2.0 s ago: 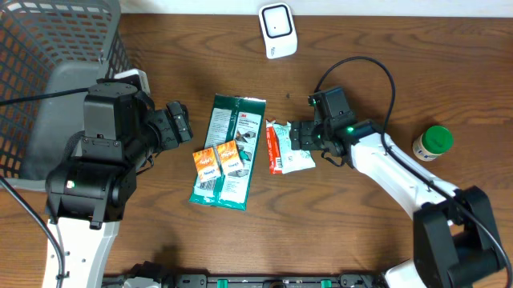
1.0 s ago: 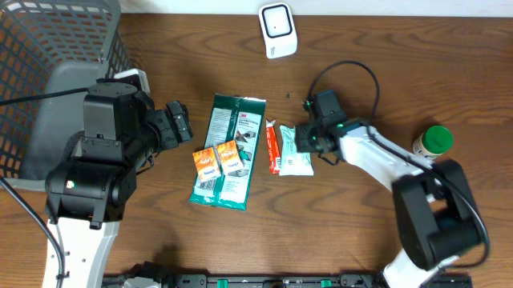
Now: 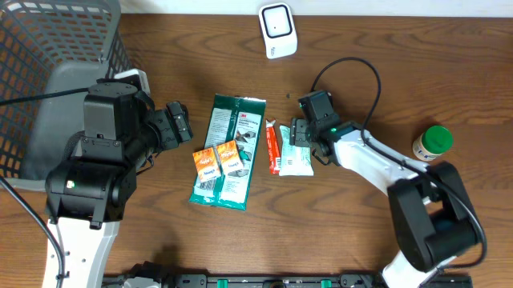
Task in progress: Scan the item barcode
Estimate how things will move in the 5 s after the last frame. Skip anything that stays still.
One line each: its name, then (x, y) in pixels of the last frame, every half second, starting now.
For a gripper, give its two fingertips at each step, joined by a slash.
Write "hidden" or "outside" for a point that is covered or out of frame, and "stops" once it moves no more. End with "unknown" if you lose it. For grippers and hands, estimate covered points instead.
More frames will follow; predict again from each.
pale green wipes packet: (296, 150) (299, 161) (300, 168) (300, 168) (299, 167) (299, 165) (304, 156) (303, 149) (295, 145) (288, 141) (290, 144)
robot's right gripper: (294, 130)/(319, 132) (302, 148)/(323, 150) (304, 153)/(329, 158) (301, 154)/(324, 161) (302, 157)/(323, 163) (302, 158)/(307, 160) (316, 141)/(318, 142) (314, 140)/(314, 140) (307, 135)/(307, 135) (294, 126)/(294, 126) (295, 126)/(295, 126)

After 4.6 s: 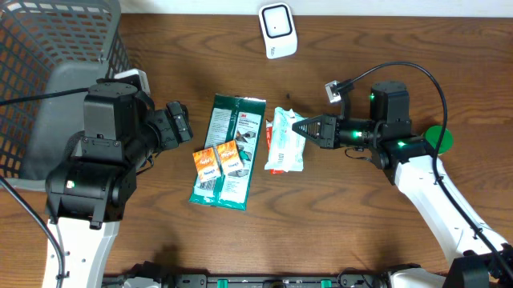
pale green wipes packet: (286, 140) (291, 145) (295, 150) (300, 155) (328, 131) (320, 88) (303, 41) hidden hidden (271, 10) (270, 13)
robot's right gripper: (294, 126)/(294, 126) (295, 126)/(295, 126) (304, 136)/(304, 136) (309, 143)/(309, 143) (338, 116)/(338, 116) (346, 70)/(346, 70) (313, 22)/(313, 22) outside outside outside (262, 10)/(262, 10)

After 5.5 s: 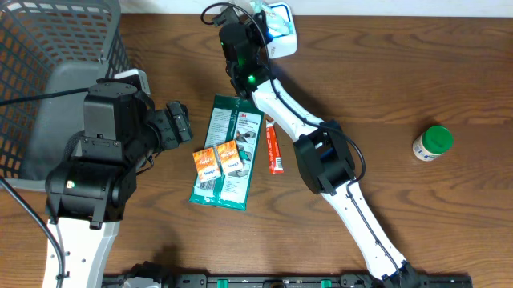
pale green wipes packet: (271, 18) (274, 16) (318, 54) (351, 86) (366, 109) (381, 131) (397, 138) (396, 127) (381, 130) (388, 132) (394, 133)
robot's right gripper: (263, 15)/(263, 15) (270, 11)/(270, 11) (303, 26)/(303, 26) (372, 77)/(372, 77) (380, 107)/(380, 107) (381, 123)/(384, 124) (369, 121)/(406, 125) (361, 108)/(399, 110) (345, 110)/(381, 111) (327, 116)/(344, 116) (357, 131)/(378, 131)

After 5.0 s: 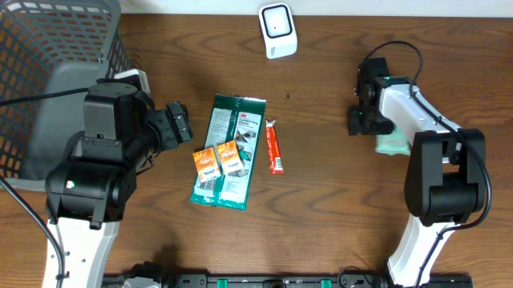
red stick sachet: (273, 147) (273, 147) (274, 147) (275, 147) (277, 146) (289, 149) (305, 154) (305, 154) (305, 154) (305, 154) hidden
robot's right gripper: (357, 131)/(378, 131) (348, 131)/(373, 133) (285, 137)/(308, 138) (259, 142)/(280, 137) (265, 131)/(277, 128) (283, 135)/(292, 134) (311, 138)/(326, 143) (305, 137)/(335, 152) (307, 143)/(307, 143) (303, 172)/(303, 172) (280, 162)/(283, 164)

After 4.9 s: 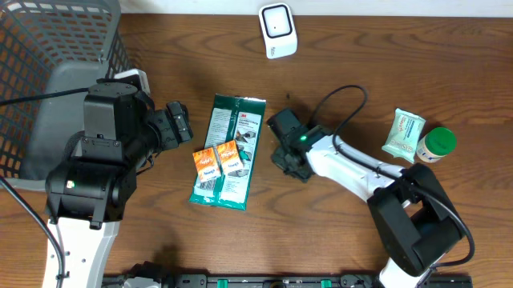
robot's right gripper: (286, 165)/(288, 166) (282, 164)/(282, 164) (289, 165)/(289, 165) (278, 156)/(278, 156) (272, 147)/(272, 147) (327, 98)/(327, 98) (341, 116)/(341, 116) (335, 140)/(335, 140) (330, 144)/(331, 144) (327, 127)/(328, 127) (326, 111)/(326, 111)

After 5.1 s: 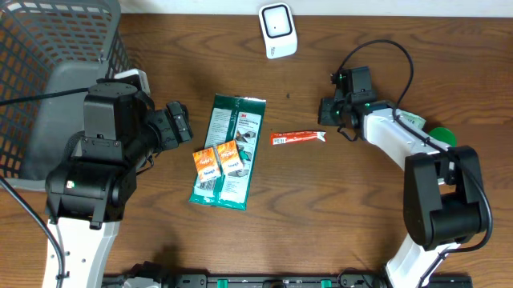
robot's right gripper: (324, 110)/(324, 110) (321, 114)/(321, 114) (321, 130)/(321, 130) (316, 134)/(323, 135) (315, 121)/(321, 118) (314, 137)/(320, 130) (310, 141)/(314, 133) (310, 140)/(311, 138) (311, 149)/(312, 148) (309, 155)/(313, 147) (307, 147)/(318, 133)

